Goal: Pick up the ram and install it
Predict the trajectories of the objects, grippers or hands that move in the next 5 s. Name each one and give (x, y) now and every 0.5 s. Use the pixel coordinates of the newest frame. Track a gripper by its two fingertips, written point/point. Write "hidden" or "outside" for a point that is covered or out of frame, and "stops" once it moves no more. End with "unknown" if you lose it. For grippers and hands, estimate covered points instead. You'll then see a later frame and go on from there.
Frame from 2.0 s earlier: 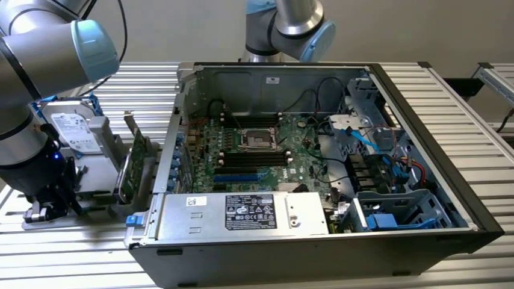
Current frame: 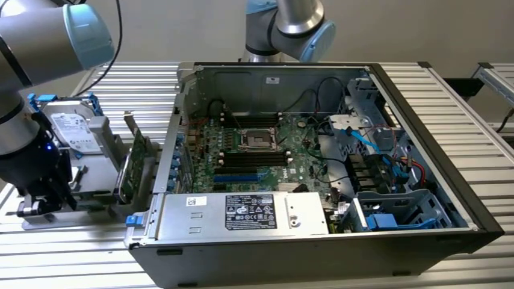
green RAM stick: (63, 208) (58, 202) (53, 196) (47, 189) (44, 182) (42, 175) (42, 169) (45, 164) (49, 158) (58, 153) (69, 148)
gripper: (71, 207)/(71, 209) (67, 203)/(66, 205) (61, 197)/(60, 199) (54, 190)/(54, 192) (51, 182)/(50, 184) (49, 175)/(48, 177) (49, 169)/(48, 171) (50, 163)/(49, 165) (55, 158)/(54, 160) (67, 153)/(66, 155) (80, 148)/(79, 150)

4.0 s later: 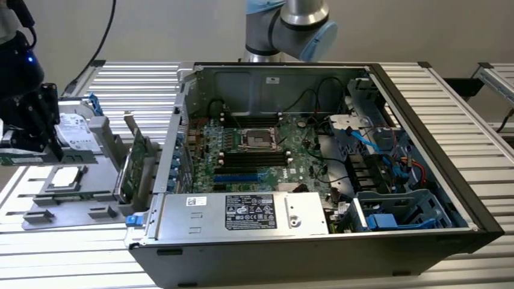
green RAM stick: (49, 158) (58, 153) (69, 148) (83, 142) (93, 134) (102, 127) (112, 122) (122, 118) (132, 113) (142, 109) (154, 106)
gripper: (55, 158)/(54, 160) (67, 153)/(66, 155) (80, 148)/(79, 150) (93, 142)/(92, 144) (103, 134)/(103, 136) (113, 126)/(112, 128) (122, 121)/(121, 123) (131, 117)/(131, 119) (140, 112)/(140, 114) (150, 108)/(149, 110) (162, 106)/(162, 107)

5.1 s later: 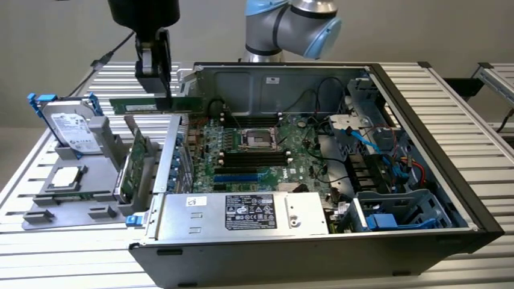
green RAM stick: (157, 105) (171, 102) (184, 100) (196, 98) (211, 96) (226, 94) (236, 93) (243, 93) (246, 95) (250, 97) (253, 100)
gripper: (164, 105)/(164, 107) (177, 102)/(177, 104) (191, 100)/(191, 101) (204, 97)/(204, 99) (219, 95)/(219, 97) (232, 93)/(232, 95) (244, 92)/(244, 93) (250, 92)/(251, 93) (254, 94)/(254, 96) (257, 97)/(257, 98) (259, 99)/(259, 100)

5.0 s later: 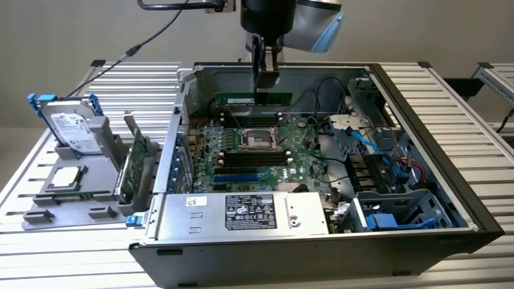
green RAM stick: (253, 100) (254, 100) (255, 101) (255, 102) (255, 104) (255, 105) (255, 107) (256, 111) (256, 116) (256, 120) (256, 125)
gripper: (259, 99)/(259, 100) (260, 100)/(261, 101) (261, 101)/(261, 102) (261, 101)/(261, 102) (261, 101)/(261, 102) (261, 102)/(261, 104) (260, 106)/(261, 107) (260, 110)/(261, 112) (260, 116)/(261, 117) (260, 121)/(261, 122) (260, 125)/(261, 126)

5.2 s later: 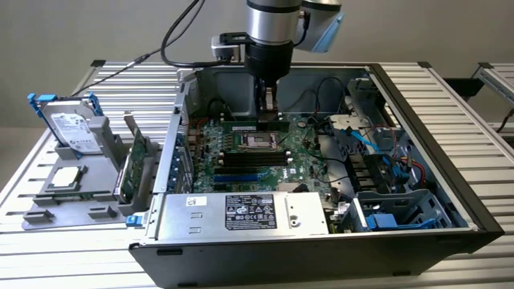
green RAM stick: (256, 127) (256, 130) (256, 134) (256, 138) (256, 141) (256, 146) (256, 148) (256, 150) stops
gripper: (260, 126)/(261, 127) (260, 130)/(261, 131) (261, 133)/(261, 135) (261, 137)/(261, 138) (261, 141)/(261, 142) (261, 145)/(261, 146) (261, 149)/(261, 150) stops

